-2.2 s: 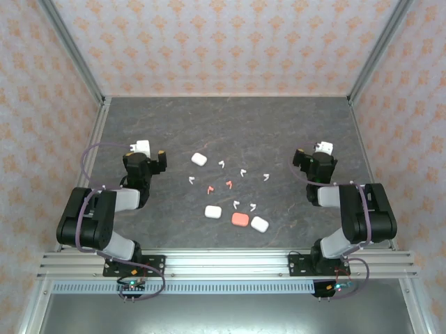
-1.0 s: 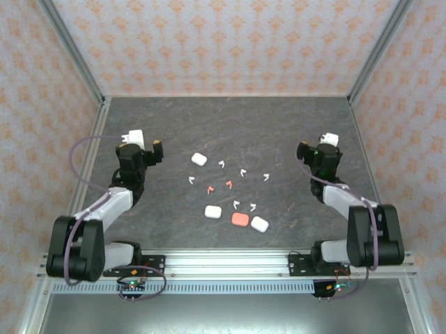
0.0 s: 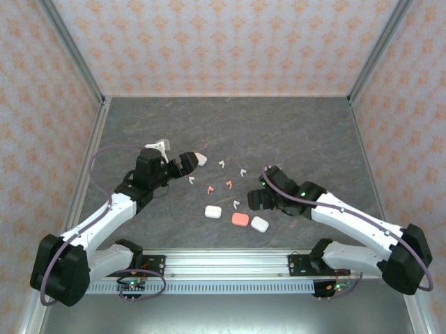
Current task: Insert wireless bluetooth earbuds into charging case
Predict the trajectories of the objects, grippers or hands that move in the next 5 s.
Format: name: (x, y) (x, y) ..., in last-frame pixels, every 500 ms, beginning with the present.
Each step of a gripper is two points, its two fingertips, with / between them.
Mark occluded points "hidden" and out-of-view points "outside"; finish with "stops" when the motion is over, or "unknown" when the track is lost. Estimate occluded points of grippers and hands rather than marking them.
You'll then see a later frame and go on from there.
robot's left gripper: (179, 162)/(197, 156) (181, 163)/(200, 158) (182, 162)/(200, 156) (182, 162)/(200, 156) (181, 162)/(200, 156) (181, 163)/(200, 157) (183, 156)/(203, 152) (202, 155)/(216, 157) (220, 166)/(227, 174) (227, 172)/(231, 176) (230, 171)/(233, 174)
robot's right gripper: (250, 204)/(273, 194) (245, 222)/(262, 214) (243, 229)/(257, 222) (247, 231)/(262, 223) (248, 234)/(262, 226) (248, 235)/(258, 228) (247, 227)/(254, 221) (232, 187)/(237, 178) (227, 178)/(231, 167) stops

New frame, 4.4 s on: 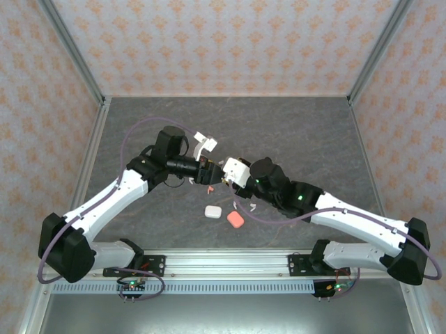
robot's left gripper: (226, 172)/(230, 176) (229, 172)/(232, 175) (230, 170)/(234, 173) (232, 168)/(237, 172) (234, 168)/(237, 170) (233, 165)/(235, 168) (232, 164)/(234, 168) (232, 166)/(233, 170) (229, 163)/(232, 174) (229, 164)/(231, 177) (232, 170)/(233, 174)
robot's right gripper: (225, 178)/(228, 167) (227, 177)/(230, 166) (228, 176)/(231, 166) (224, 178)/(228, 167) (225, 177)/(228, 166) (237, 178)/(246, 153) (233, 181)/(236, 163) (232, 178)/(233, 166) (234, 176)/(235, 169) stops

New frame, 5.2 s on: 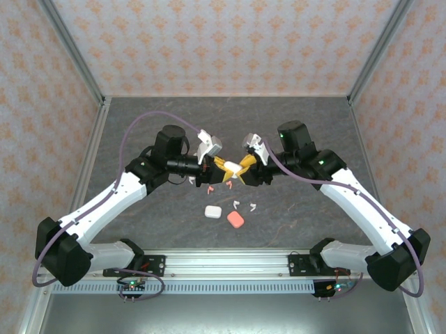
white charging case: (232, 169) (231, 170) (231, 170) (231, 169) (226, 169) (222, 170) stops
robot's left gripper: (232, 170)/(233, 174) (231, 171)/(232, 175) (230, 170)/(231, 174) (231, 173)/(232, 176) (224, 171)/(226, 175) stops
robot's right gripper: (236, 177)/(237, 167) (238, 180)/(242, 159) (237, 174)/(243, 154) (238, 164)/(246, 145) (258, 154)/(270, 144) (262, 178)/(273, 176) (241, 188)/(250, 184) (227, 201)/(235, 198) (227, 203)/(233, 200) (229, 205)/(234, 202) (232, 206)/(235, 204)

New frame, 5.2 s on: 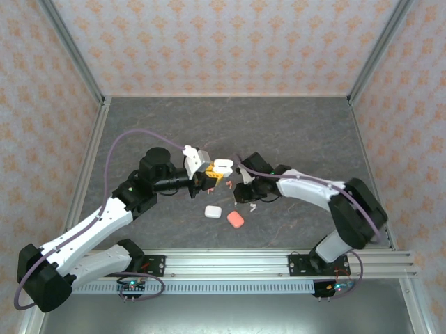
white charging case: (222, 168) (227, 168) (232, 172) (233, 172) (233, 171) (233, 171) (231, 170) (225, 167) (220, 163) stops
white earbud: (236, 200) (251, 169) (239, 169) (233, 168) (232, 168) (231, 168) hidden hidden (213, 165) stops
robot's left gripper: (222, 170)/(223, 175) (227, 170)/(229, 174) (234, 176)/(235, 180) (234, 174)/(236, 178) (235, 173)/(236, 177) (235, 173)/(236, 177) (234, 173)/(236, 177) (231, 172)/(233, 176) (220, 167)/(222, 171) (216, 164)/(219, 168) (216, 164)/(219, 168)
robot's right gripper: (234, 200)/(237, 198) (249, 169)/(252, 167) (240, 164)/(242, 161) (232, 168)/(235, 165) (232, 169)/(235, 166) (227, 172)/(230, 168) (224, 174)/(231, 165) (253, 152)/(264, 147) (257, 185)/(266, 184) (246, 206)/(255, 205) (245, 207)/(252, 206)

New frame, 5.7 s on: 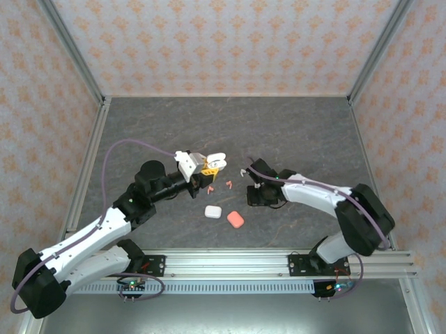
white charging case: (217, 162) (224, 163) (232, 164) stops
white earbud: (213, 165) (221, 165) (229, 165) (229, 165) (229, 164) (229, 164) (229, 164) (229, 164) hidden hidden hidden
robot's left gripper: (216, 165)/(219, 169) (226, 166)/(228, 170) (232, 167)/(234, 171) stops
robot's right gripper: (248, 203)/(252, 202) (251, 168)/(255, 165) (245, 159)/(248, 155) (238, 159)/(241, 155) (235, 161)/(238, 157) (236, 164)/(238, 160) (234, 167)/(237, 161) (232, 168)/(239, 158) (239, 157)/(252, 142) (227, 171)/(235, 156) (229, 173)/(235, 157)

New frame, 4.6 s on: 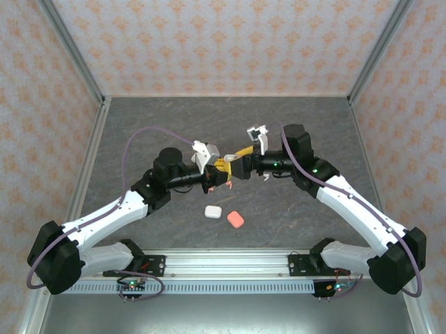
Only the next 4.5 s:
white charging case: (231, 164) (232, 167) (233, 166) (235, 154) (237, 142) stops
robot's left gripper: (233, 166)/(235, 170) (234, 168)/(235, 172) (234, 166)/(236, 170) (231, 137)/(234, 138) (239, 141)/(242, 142) (237, 144)/(240, 144) (231, 145)/(238, 145) (216, 137)/(225, 137) (180, 146)/(197, 146) (170, 149)/(189, 147)
robot's right gripper: (226, 172)/(233, 156) (230, 173)/(235, 158) (238, 166)/(253, 152) (256, 166)/(279, 163) (258, 166)/(281, 164) (259, 168)/(282, 166) (259, 169)/(283, 167) (250, 183)/(274, 178) (228, 224)/(246, 211) (225, 229)/(240, 217)

